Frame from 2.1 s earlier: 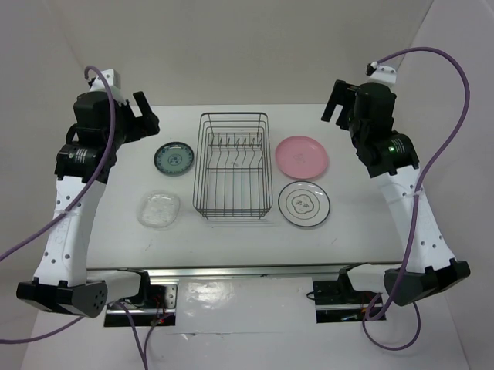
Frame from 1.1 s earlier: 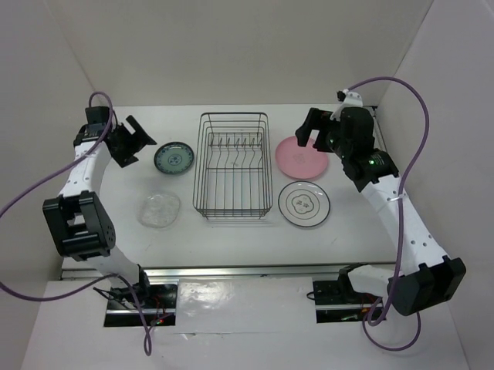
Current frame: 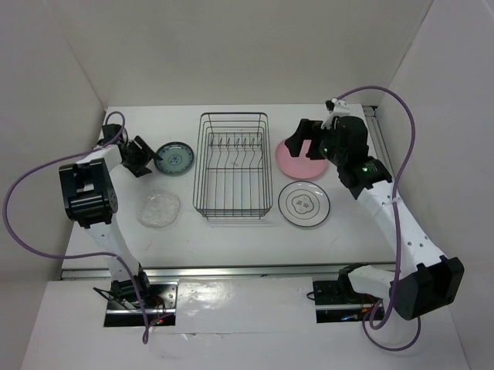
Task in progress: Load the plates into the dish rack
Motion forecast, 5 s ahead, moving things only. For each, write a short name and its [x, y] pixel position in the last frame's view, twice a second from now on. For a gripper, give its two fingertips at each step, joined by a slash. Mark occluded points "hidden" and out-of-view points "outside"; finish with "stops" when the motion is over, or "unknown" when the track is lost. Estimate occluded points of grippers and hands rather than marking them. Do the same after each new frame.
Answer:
blue-green patterned plate: [174, 158] [174, 158] [174, 157] [163, 145] [154, 122] [179, 122] [205, 133] [208, 133] hidden hidden hidden
robot's left gripper: [151, 171]/[161, 159] [155, 169]/[162, 160] [158, 164]/[159, 163] [153, 162]/[154, 161] [125, 123]/[126, 122] [174, 131]/[175, 131] [181, 135]/[183, 135] [173, 136]/[189, 135] [133, 153]/[153, 139] [133, 158]/[153, 143] [134, 158]/[154, 143]
robot's right gripper: [286, 141]/[310, 141] [284, 143]/[307, 142] [283, 144]/[307, 144] [284, 144]/[307, 142] [270, 138]/[289, 133] [227, 138]/[242, 126] [226, 129]/[232, 124] [230, 122]/[230, 122] [241, 110]/[241, 110] [242, 128]/[242, 128] [237, 132]/[237, 132]

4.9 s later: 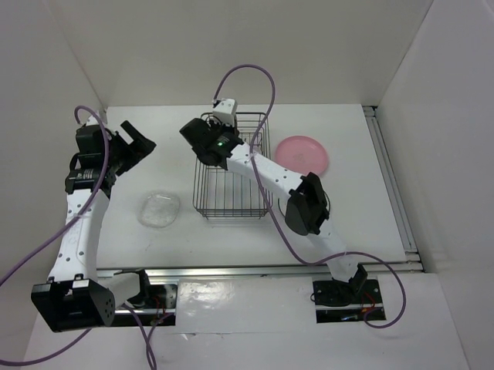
clear glass plate: [159, 210] [159, 210] [159, 210] [159, 210] [159, 210] [159, 210] [159, 210] [159, 210] [159, 210] [164, 206] [149, 174]
robot's left gripper: [134, 158]/[154, 143] [136, 158]/[155, 143] [137, 158]/[157, 143] [136, 158]/[155, 143] [136, 158]/[155, 143] [133, 159]/[152, 144] [134, 221]/[148, 199] [139, 239]/[151, 218] [143, 237]/[153, 219] [150, 222]/[150, 222] [137, 193]/[137, 193]
robot's right gripper: [238, 131]/[238, 131] [236, 133]/[236, 133] [232, 134]/[232, 134] [228, 135]/[229, 135] [219, 139]/[228, 139] [210, 139]/[227, 139] [230, 115]/[262, 116] [226, 143]/[255, 140] [232, 145]/[261, 142] [239, 142]/[267, 140] [230, 152]/[257, 145]

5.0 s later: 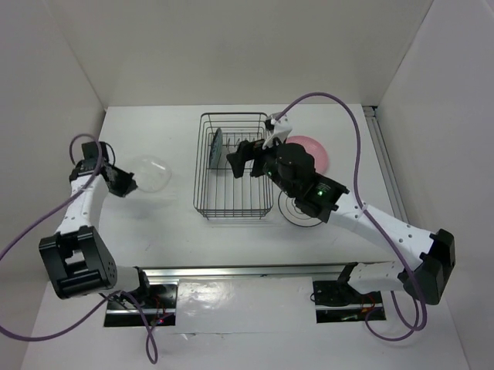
clear glass plate: [149, 173] [175, 153] [197, 159] [199, 158] [210, 149] [242, 117] hidden [240, 132] [238, 136] [237, 140] hidden
robot's left gripper: [135, 186]/[135, 186] [156, 161]/[156, 161] [179, 163]/[179, 163] [178, 162]/[178, 162] [164, 165]/[184, 159] [143, 175]/[163, 161] stops
robot's right gripper: [229, 154]/[255, 146] [212, 152]/[234, 134] [204, 154]/[221, 139] [213, 145]/[214, 144] [226, 136]/[227, 136] [264, 116]/[264, 116] [253, 121]/[253, 121] [254, 127]/[254, 127] [250, 126]/[251, 126] [245, 129]/[250, 129] [235, 131]/[250, 131]

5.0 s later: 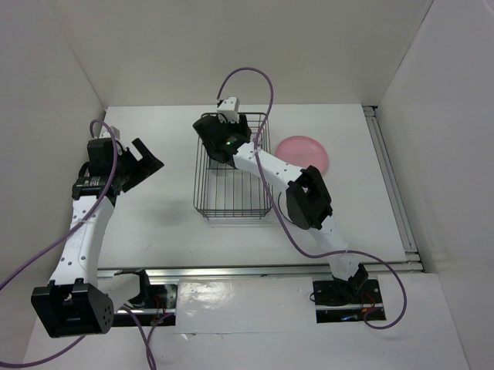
white plate with dark rim: [304, 203] [304, 203] [304, 203] [304, 203] [304, 203] [304, 203] [304, 203] [303, 203] [301, 201] [307, 201] [319, 194]
robot's right gripper: [238, 130]/[251, 130] [234, 133]/[251, 133] [288, 105]/[312, 112] [329, 156]/[349, 169] [315, 202]/[331, 216] [314, 212]/[329, 227] [317, 210]/[328, 220] [320, 213]/[324, 217] [321, 212]/[321, 212] [328, 208]/[328, 208] [338, 201]/[338, 201]

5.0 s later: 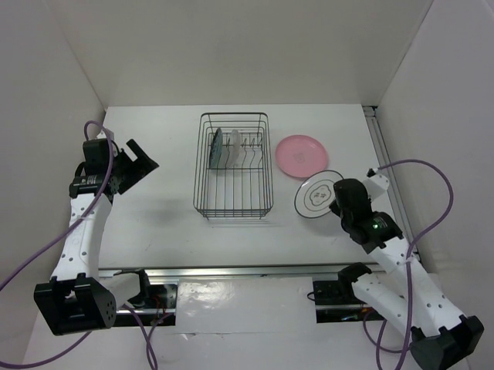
white plate with dark rim: [319, 194] [316, 155] [280, 131] [261, 126] hidden hidden hidden hidden hidden hidden [243, 144]
robot's right gripper: [340, 200]/[340, 200] [336, 154]/[336, 154] [289, 126]/[289, 126] [278, 119]/[278, 119] [265, 121]/[265, 121] [266, 121]/[266, 121] [261, 127]/[261, 127] [256, 131]/[256, 131] [253, 133]/[255, 133] [244, 136]/[251, 136] [289, 115]/[310, 122]

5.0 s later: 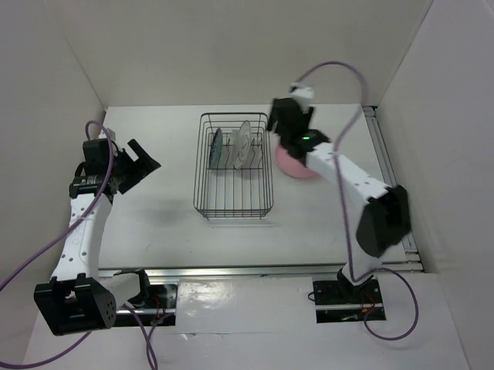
pink plate: [302, 156] [302, 156] [302, 156] [303, 150] [302, 129] [295, 104] [288, 115] [275, 117] [271, 118] stops
robot's left gripper: [139, 179]/[158, 164] [138, 180]/[157, 165] [132, 183]/[150, 166] stops
robot's right gripper: [276, 119]/[297, 124] [325, 161]/[339, 172] [320, 155]/[332, 163] [325, 162]/[325, 162] [335, 120]/[335, 120] [319, 111]/[319, 111] [301, 120]/[301, 120] [286, 121]/[286, 121] stops

